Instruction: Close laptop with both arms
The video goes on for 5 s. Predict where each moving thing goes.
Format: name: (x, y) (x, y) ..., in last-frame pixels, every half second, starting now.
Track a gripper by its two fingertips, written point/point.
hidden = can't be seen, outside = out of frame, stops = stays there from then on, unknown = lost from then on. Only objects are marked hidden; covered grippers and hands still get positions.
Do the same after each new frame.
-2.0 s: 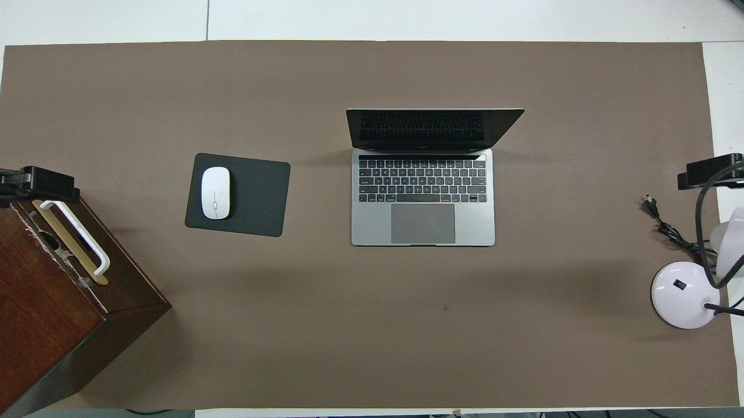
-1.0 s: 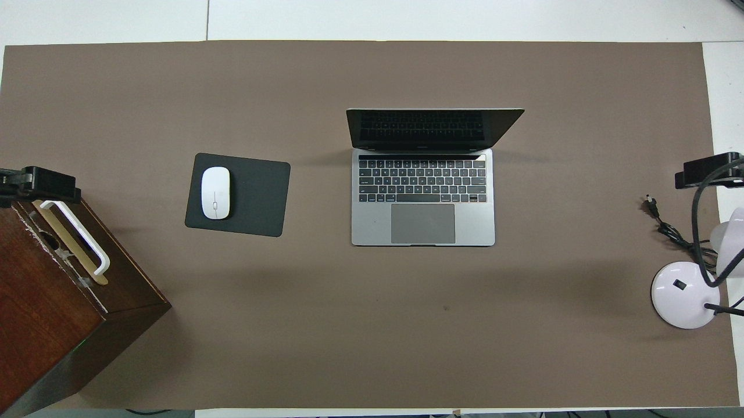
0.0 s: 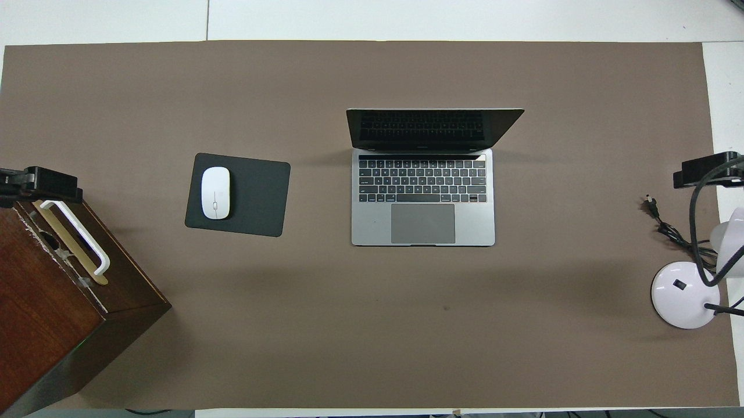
robot's left gripper: (74, 195)/(9, 199) (72, 194)/(6, 198) (71, 191)/(6, 196) (76, 189)/(12, 194) (61, 193)/(45, 194) (69, 195)/(69, 195) (122, 198)/(122, 198) (189, 211)/(189, 211) (255, 220)/(255, 220) (303, 231)/(303, 231) (334, 230)/(334, 230)
robot's right gripper: (743, 184)/(679, 180) (743, 184)/(678, 180) outside/(679, 177) (741, 166)/(676, 162) (724, 138)/(681, 137) (697, 107)/(696, 107) (672, 78)/(671, 78) (596, 56)/(595, 56) (538, 57)/(537, 57) (487, 68)/(487, 68) (473, 83)/(473, 83)

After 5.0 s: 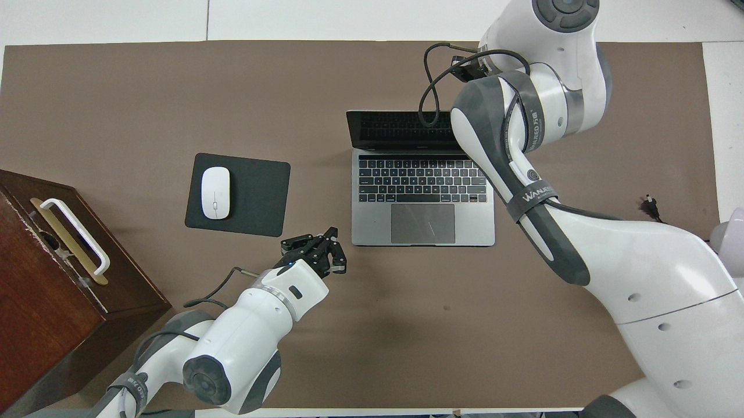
silver laptop: (427, 175) (427, 175) (427, 177) (426, 188) (425, 194) stops
robot's left gripper: (335, 230)/(335, 230) (356, 230)/(356, 229) stops
robot's right gripper: (473, 84)/(473, 84) (472, 92)/(472, 91) (466, 101)/(466, 101) (438, 132)/(438, 132) (440, 152)/(440, 152) (440, 169)/(440, 169) (438, 176)/(438, 176) (438, 178)/(438, 178) (438, 179)/(438, 179) (438, 179)/(438, 179) (446, 172)/(446, 172)

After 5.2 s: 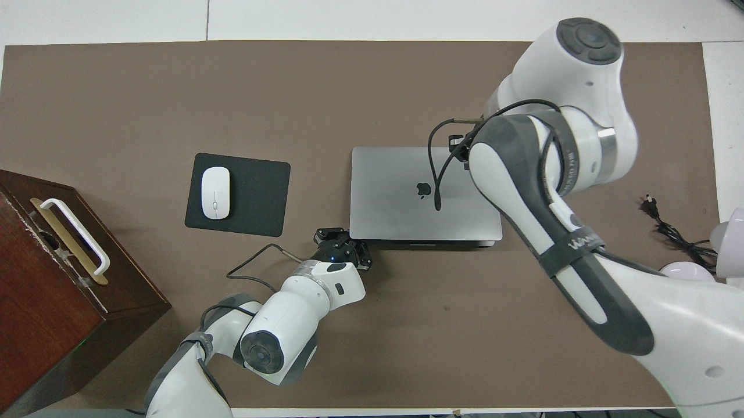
robot's left gripper: (361, 227)/(360, 227) (359, 226)/(359, 226) (356, 224)/(355, 224) (345, 231)/(345, 231) (326, 241)/(326, 241) (287, 235)/(286, 235) (209, 224)/(208, 224) (168, 214)/(130, 209) (103, 198)/(44, 199) (64, 182)/(0, 185) (65, 185)/(1, 188)
robot's right gripper: (466, 165)/(465, 165) (580, 153)/(580, 153) (661, 146)/(660, 146) (659, 158)/(633, 158) (680, 161)/(621, 158) (681, 162)/(622, 159) (682, 163)/(623, 159) stops

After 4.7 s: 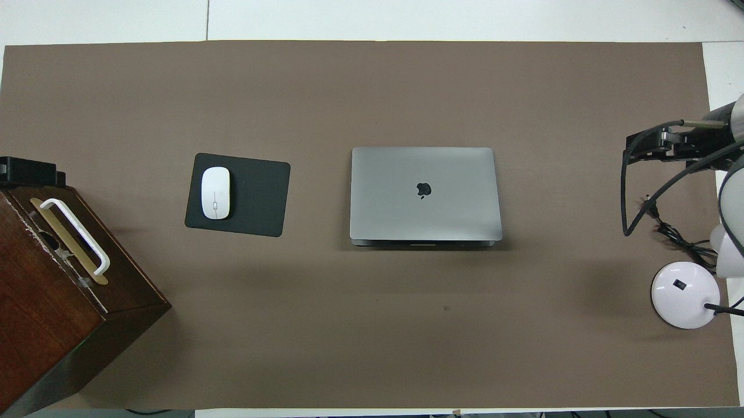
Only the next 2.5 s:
robot's left gripper: (57, 178)/outside (70, 187)/(8, 190) (77, 190)/(15, 192) stops

